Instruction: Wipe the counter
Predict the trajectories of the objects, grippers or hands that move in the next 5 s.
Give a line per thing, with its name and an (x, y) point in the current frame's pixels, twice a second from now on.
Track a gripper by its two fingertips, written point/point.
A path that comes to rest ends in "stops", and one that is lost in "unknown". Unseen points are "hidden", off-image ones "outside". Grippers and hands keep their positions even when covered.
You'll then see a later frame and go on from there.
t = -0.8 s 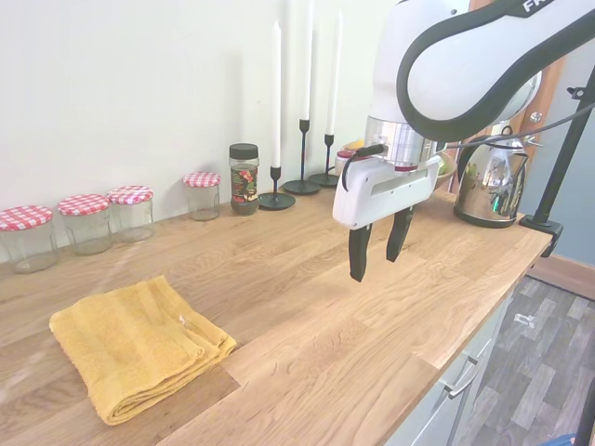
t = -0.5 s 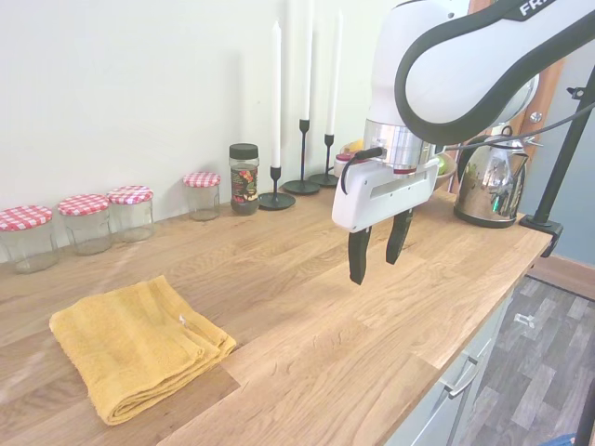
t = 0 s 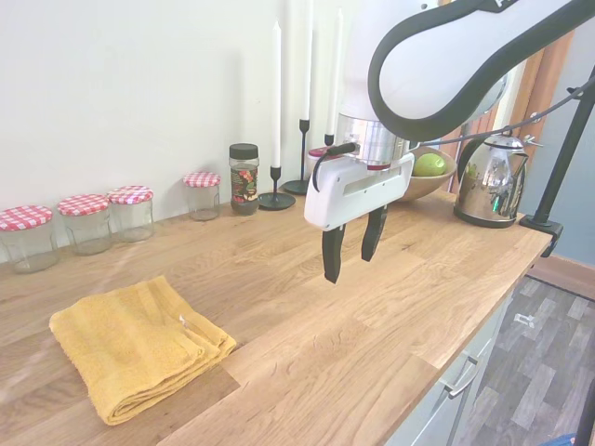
yellow folded towel: (140, 345) (140, 345) (140, 345) (140, 345) (140, 345) (141, 344) (141, 343) (144, 339) (152, 333) (165, 325) (198, 305)
robot gripper: (332, 282)/(366, 260) (269, 282)/(307, 256) (214, 310)/(257, 276) (169, 334)/(217, 293) (139, 350)/(191, 307) (123, 360)/(176, 316) (127, 361)/(177, 319) (135, 358)/(176, 321) (147, 348)/(170, 323) (159, 339)/(176, 316) (194, 317)/(207, 297)

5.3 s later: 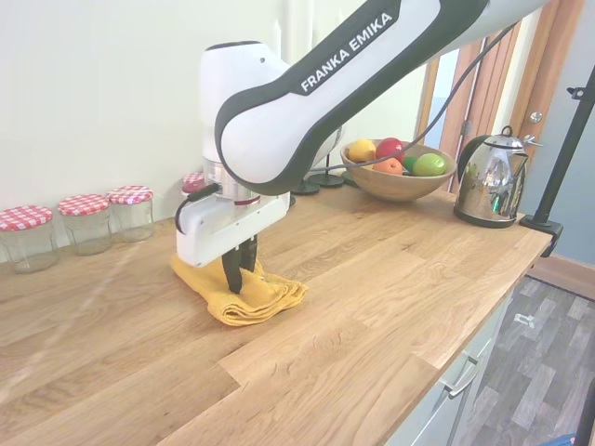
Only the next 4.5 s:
yellow folded towel: (238, 282) (300, 255) (309, 251) (317, 247) (325, 243) (252, 287) (205, 318) (192, 325) (189, 327) (186, 329)
robot gripper: (235, 293)/(247, 275) (299, 263)/(311, 247) (307, 259)/(319, 243) (315, 256)/(328, 240) (324, 252)/(336, 236) (250, 297)/(262, 279) (200, 327)/(212, 306) (185, 335)/(197, 314) (179, 341)/(205, 312) (172, 346)/(212, 311)

